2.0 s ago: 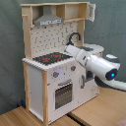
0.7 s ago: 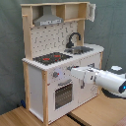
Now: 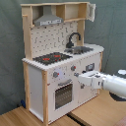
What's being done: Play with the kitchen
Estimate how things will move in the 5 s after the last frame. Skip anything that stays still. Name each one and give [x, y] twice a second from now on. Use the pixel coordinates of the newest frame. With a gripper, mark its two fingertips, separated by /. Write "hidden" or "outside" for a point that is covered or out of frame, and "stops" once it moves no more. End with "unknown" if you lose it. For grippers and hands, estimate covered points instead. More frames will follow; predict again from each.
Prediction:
gripper: [76, 73]/[82, 71] [81, 76]/[87, 73] [85, 76]/[92, 73] [87, 72]/[94, 70] [85, 69]/[92, 68] [83, 69]/[90, 70] [81, 71]/[88, 73] [79, 72]/[85, 75] [77, 73]/[82, 78] [76, 73]/[80, 79] [76, 73]/[79, 80]

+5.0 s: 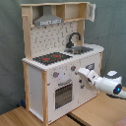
white oven door with window and gray handle: [64, 96] [64, 96] [64, 96] [64, 96] [64, 96] [64, 96] [64, 97] [64, 97] [65, 98] [66, 99] [67, 100]
gripper: [76, 73]/[79, 80] [76, 75]/[79, 83] [76, 77]/[78, 86] [75, 77]/[77, 86] [72, 76]/[73, 86] [68, 77]/[69, 87] [67, 78]/[68, 86] [67, 82]/[67, 82] [69, 82]/[69, 82] [71, 84]/[71, 84] [72, 85]/[72, 85]

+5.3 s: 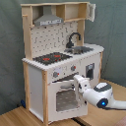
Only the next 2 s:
white oven door with window and gray handle: [68, 101] [69, 101] [69, 102] [70, 103] [71, 103]
gripper: [72, 85]/[72, 85] [73, 86]/[73, 86] [73, 87]/[73, 87] [74, 89]/[74, 89] [74, 91]/[75, 92]

